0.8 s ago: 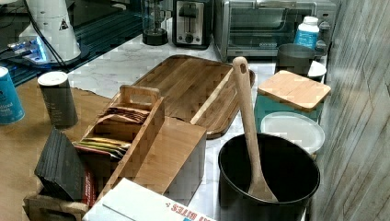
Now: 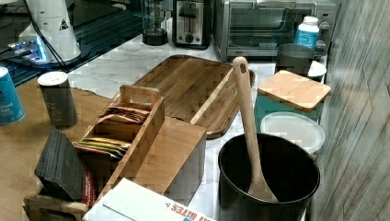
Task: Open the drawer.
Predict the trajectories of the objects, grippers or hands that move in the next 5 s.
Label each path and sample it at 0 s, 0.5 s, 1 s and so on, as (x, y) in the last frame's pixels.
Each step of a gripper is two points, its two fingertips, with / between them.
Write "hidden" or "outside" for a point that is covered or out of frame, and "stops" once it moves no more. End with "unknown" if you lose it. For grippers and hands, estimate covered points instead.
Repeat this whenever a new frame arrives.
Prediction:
wooden drawer: hidden hidden hidden hidden hidden hidden hidden hidden hidden (126, 129) (137, 116)
black robot gripper: outside outside (133, 62)/(163, 51) (135, 67)/(163, 56) (137, 76)/(164, 64) (139, 93)/(165, 81) (140, 116)/(166, 104) (139, 115)/(165, 103) (141, 113)/(167, 101) (147, 107)/(175, 95) (163, 94)/(188, 83)

